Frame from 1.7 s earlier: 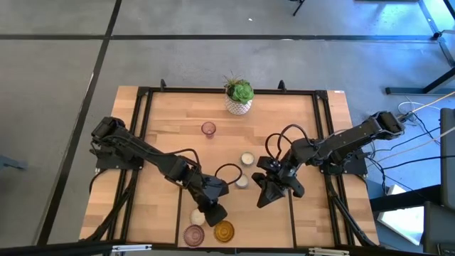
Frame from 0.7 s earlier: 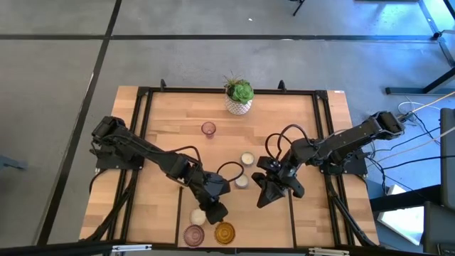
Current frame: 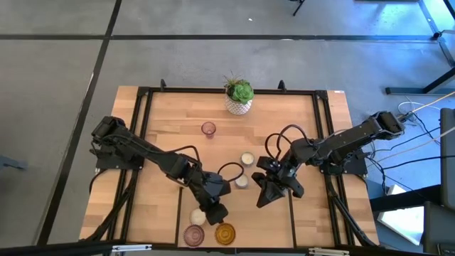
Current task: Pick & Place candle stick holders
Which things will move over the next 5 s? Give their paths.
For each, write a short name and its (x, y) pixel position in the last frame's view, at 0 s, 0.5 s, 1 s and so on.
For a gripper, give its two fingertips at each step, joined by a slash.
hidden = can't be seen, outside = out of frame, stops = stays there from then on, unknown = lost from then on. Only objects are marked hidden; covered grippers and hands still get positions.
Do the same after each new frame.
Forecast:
robot's left gripper: (222, 223)/(222, 223) (221, 224)/(221, 224) (220, 225)/(220, 225) (227, 211)/(227, 211) (229, 177)/(229, 177) (209, 145)/(209, 145) (204, 142)/(204, 142) (207, 145)/(207, 145) (206, 150)/(206, 150) (211, 157)/(211, 157) (211, 158)/(211, 158)
robot's right gripper: (258, 207)/(258, 207) (258, 207)/(258, 207) (258, 207)/(258, 207) (258, 207)/(258, 207) (255, 202)/(255, 201) (238, 159)/(238, 159) (239, 148)/(239, 148) (248, 151)/(250, 149) (246, 154)/(250, 151) (249, 161)/(251, 157) (251, 158)/(255, 154)

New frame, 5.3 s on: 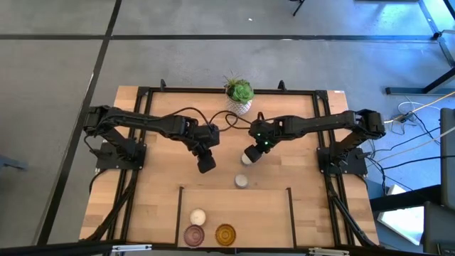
white candle in blue patterned holder: (247, 159) (247, 159) (247, 159) (247, 159) (248, 159) (246, 157) (242, 152) (238, 152) (241, 175) (242, 197) (235, 205)
robot's left gripper: (210, 159)/(210, 159) (210, 163)/(210, 163) (210, 163)/(210, 163) (209, 163)/(209, 163) (209, 163)/(209, 163) (209, 163)/(209, 163) (210, 161)/(210, 161) (206, 148)/(206, 148) (202, 148)/(202, 148) (205, 164)/(205, 164) (204, 167)/(204, 167)
robot's right gripper: (249, 156)/(253, 153) (250, 158)/(254, 156) (251, 155)/(254, 152) (251, 156)/(255, 154) (251, 158)/(255, 156) (255, 157)/(255, 157) (250, 150)/(250, 150) (241, 145)/(241, 145) (245, 172)/(245, 172) (244, 188)/(244, 188) (234, 197)/(234, 197)

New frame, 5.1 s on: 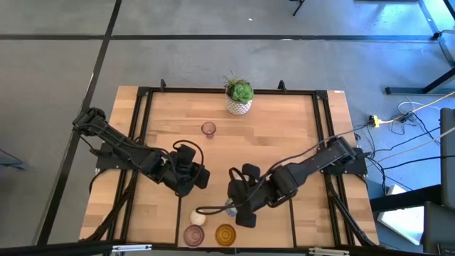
robot's left gripper: (204, 167)/(204, 167) (204, 168)/(204, 168) (204, 170)/(204, 170) (204, 170)/(204, 170) (204, 170)/(204, 170) (204, 170)/(204, 170) (203, 172)/(203, 172) (202, 176)/(202, 176) (201, 180)/(201, 180) stops
robot's right gripper: (234, 197)/(234, 197) (233, 196)/(233, 196) (232, 201)/(232, 201) (232, 200)/(232, 200) (234, 202)/(234, 202) (230, 202)/(231, 197) (245, 195)/(246, 192) (242, 195)/(242, 195) (248, 200)/(248, 200) (242, 193)/(242, 193) (243, 192)/(243, 192)

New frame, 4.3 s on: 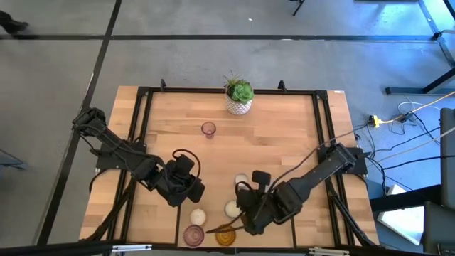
robot's left gripper: (201, 181)/(201, 181) (200, 183)/(200, 183) (199, 185)/(199, 185) (198, 186)/(198, 186) (199, 186)/(199, 186) (199, 186)/(199, 186) (199, 186)/(199, 186) (198, 186)/(198, 186) (198, 187)/(198, 187) (202, 174)/(202, 174) (203, 154)/(203, 154)
robot's right gripper: (246, 199)/(246, 199) (240, 189)/(240, 189) (242, 198)/(242, 198) (243, 202)/(243, 202) (238, 204)/(238, 204) (237, 206)/(237, 206) (233, 203)/(233, 203) (232, 206)/(232, 206) (232, 207)/(232, 207) (239, 190)/(239, 190) (260, 188)/(260, 188)

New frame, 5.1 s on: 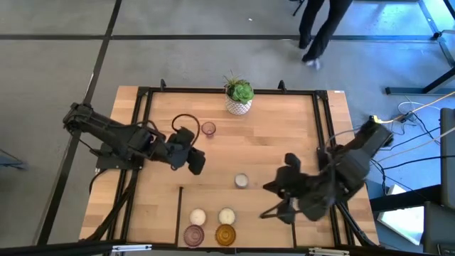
robot's left gripper: (204, 153)/(204, 153) (197, 133)/(197, 133) (190, 133)/(190, 133) (184, 146)/(184, 146) (183, 155)/(183, 155) (182, 152)/(182, 152) (184, 117)/(184, 117) (190, 118)/(190, 118) (200, 119)/(200, 119) (204, 122)/(204, 122) (207, 124)/(207, 124)
robot's right gripper: (263, 188)/(263, 188) (257, 180)/(257, 180) (245, 157)/(246, 156) (228, 139)/(234, 135) (216, 137)/(223, 132) (213, 135)/(221, 131) (217, 147)/(224, 141) (220, 156)/(227, 149) (222, 156)/(230, 149) stops

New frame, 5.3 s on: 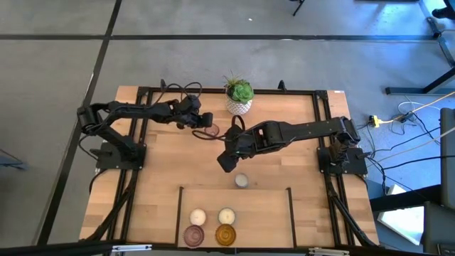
small pink glass candle holder: (212, 131) (215, 133) (219, 134) (227, 137) hidden hidden (233, 141) (233, 141) (235, 143) (237, 146) (239, 151)
robot's left gripper: (207, 126)/(207, 126) (209, 130)/(209, 130) (213, 128)/(213, 128) (223, 136)/(223, 136) (223, 139)/(223, 139) (208, 134)/(208, 134) (196, 134)/(196, 134) (196, 142)/(196, 142) stops
robot's right gripper: (224, 156)/(232, 149) (226, 156)/(234, 150) (227, 157)/(235, 151) (234, 155)/(242, 149) (240, 142)/(249, 137) (236, 142)/(245, 138) (240, 141)/(248, 137) (236, 141)/(243, 138) (239, 141)/(242, 140) (243, 146)/(244, 145) (243, 145)/(244, 144)

